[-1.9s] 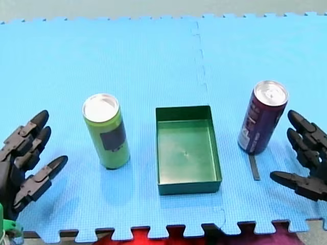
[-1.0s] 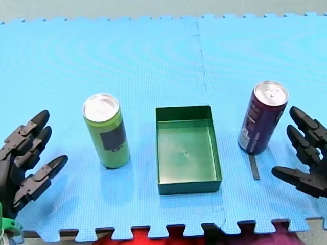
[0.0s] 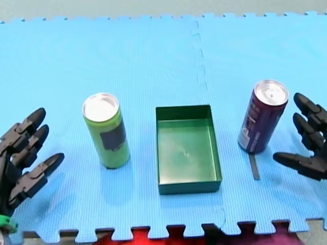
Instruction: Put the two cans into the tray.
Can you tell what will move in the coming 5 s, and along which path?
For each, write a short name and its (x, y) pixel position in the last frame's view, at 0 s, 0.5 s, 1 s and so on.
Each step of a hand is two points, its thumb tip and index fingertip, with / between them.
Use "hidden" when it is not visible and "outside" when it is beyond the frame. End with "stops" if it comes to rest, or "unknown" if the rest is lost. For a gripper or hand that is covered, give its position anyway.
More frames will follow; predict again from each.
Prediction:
left hand: (63, 155)/(43, 109) (61, 157)/(40, 111) (60, 158)/(39, 112) (59, 158)/(38, 112) (58, 157)/(37, 111) (58, 158)/(37, 112) (58, 159)/(37, 112) (59, 159)/(37, 113) (59, 160)/(37, 114) (58, 159)/(36, 113) (57, 158)/(35, 112)
right hand: (274, 156)/(295, 94) (272, 154)/(293, 92) (266, 149)/(288, 88) (260, 147)/(283, 85) (256, 144)/(279, 83) (253, 143)/(276, 81) (249, 142)/(272, 80) (248, 139)/(271, 78) (247, 137)/(270, 76) (246, 133)/(269, 73) (246, 131)/(269, 72)

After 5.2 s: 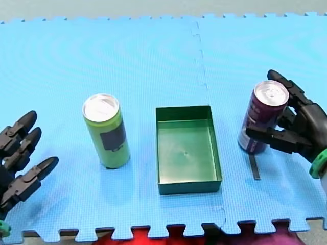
purple can: (263, 117) (263, 117) (262, 117) (261, 120) (265, 118) (268, 116) (268, 108) (265, 89) (255, 80) (242, 71) (235, 71)
left hand: (57, 158)/(35, 112) (56, 159)/(33, 112) (57, 158)/(33, 111) (57, 158)/(33, 110) (57, 155)/(32, 107) (56, 153)/(32, 105) (59, 154)/(35, 107) (65, 156)/(41, 109) (70, 157)/(48, 110) (77, 157)/(56, 111) (79, 156)/(60, 110)
right hand: (246, 131)/(269, 71) (244, 131)/(267, 72) (243, 131)/(266, 71) (235, 135)/(251, 91) (237, 133)/(255, 90) (239, 130)/(259, 88) (239, 121)/(261, 79) (236, 98)/(262, 58) (226, 90)/(249, 49) (214, 82)/(234, 39) (208, 84)/(226, 37)

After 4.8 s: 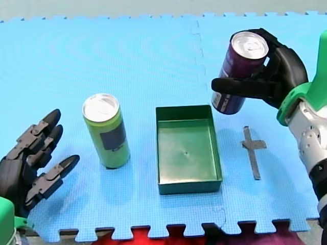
purple can: (240, 72) (228, 68) (218, 73) (209, 80) (202, 86) (199, 92) (201, 99) (202, 103) (201, 104) stops
left hand: (78, 157)/(59, 110) (80, 155)/(61, 109) (80, 152)/(62, 107) (80, 153)/(62, 108) (81, 154)/(62, 109) (80, 155)/(61, 110) (77, 157)/(59, 112) (76, 157)/(57, 112) (74, 157)/(56, 111) (73, 157)/(54, 111) (71, 156)/(52, 109)
right hand: (213, 84)/(231, 40) (200, 83)/(218, 34) (190, 90)/(206, 40) (182, 98)/(196, 48) (175, 104)/(189, 54) (173, 110)/(186, 60) (174, 116)/(186, 67) (175, 120)/(187, 71) (175, 121)/(188, 74) (174, 123)/(189, 76) (175, 124)/(191, 77)

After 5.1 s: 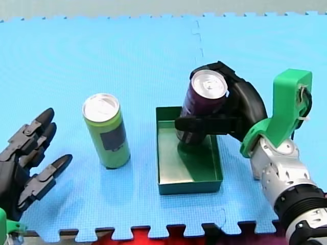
purple can: (201, 107) (204, 108) (205, 109) (204, 117) (204, 120) (203, 120) (202, 120) (200, 117) (201, 117) (205, 117) (204, 118)
right hand: (176, 124)/(191, 77) (179, 125)/(194, 77) (180, 127)/(194, 79) (179, 134)/(193, 87) (179, 137)/(192, 90) (178, 138)/(191, 91) (178, 137)/(190, 88) (182, 131)/(196, 67) (183, 128)/(200, 64) (192, 130)/(204, 65) (201, 132)/(211, 69)

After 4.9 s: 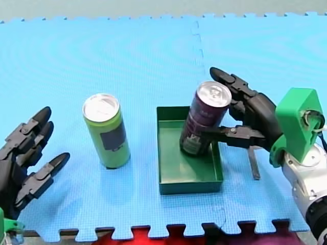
purple can: (205, 118) (195, 120) (192, 121) stops
left hand: (68, 154)/(49, 108) (69, 155)/(50, 108) (69, 154)/(50, 108) (68, 153)/(49, 107) (67, 153)/(48, 107) (66, 154)/(47, 108) (65, 157)/(46, 111) (70, 156)/(53, 109) (82, 154)/(55, 100) (93, 160)/(57, 95) (93, 160)/(57, 96)
right hand: (201, 132)/(211, 69) (204, 130)/(214, 68) (205, 127)/(215, 66) (217, 127)/(226, 68) (226, 130)/(233, 72) (240, 133)/(247, 75) (258, 140)/(269, 82) (266, 144)/(279, 87) (268, 145)/(282, 90) stops

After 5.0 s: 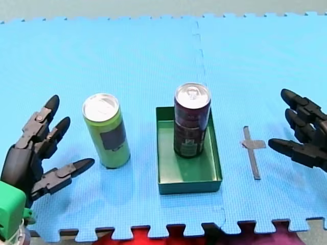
left hand: (93, 160)/(57, 96) (97, 162)/(62, 99) (100, 159)/(65, 97) (104, 156)/(70, 95) (108, 152)/(75, 92) (113, 159)/(88, 96) (113, 164)/(92, 101) (113, 160)/(92, 99) (116, 153)/(94, 93) (119, 150)/(96, 91) (124, 149)/(101, 90)

